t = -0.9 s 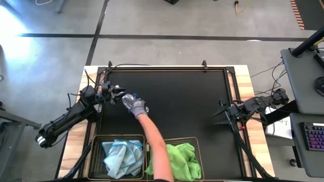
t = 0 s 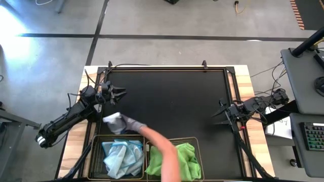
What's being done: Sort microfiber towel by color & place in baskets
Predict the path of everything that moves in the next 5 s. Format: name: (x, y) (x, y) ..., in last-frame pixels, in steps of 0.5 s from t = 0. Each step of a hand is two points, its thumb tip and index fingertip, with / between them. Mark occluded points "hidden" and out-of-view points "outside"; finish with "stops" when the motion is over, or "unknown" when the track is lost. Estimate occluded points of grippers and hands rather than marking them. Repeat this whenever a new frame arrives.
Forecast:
clear spray bottle with white nozzle: (115, 124) (108, 124) stops
gloved human hand: (121, 131)/(118, 116) (134, 137)/(130, 123) outside outside outside outside outside outside outside outside outside

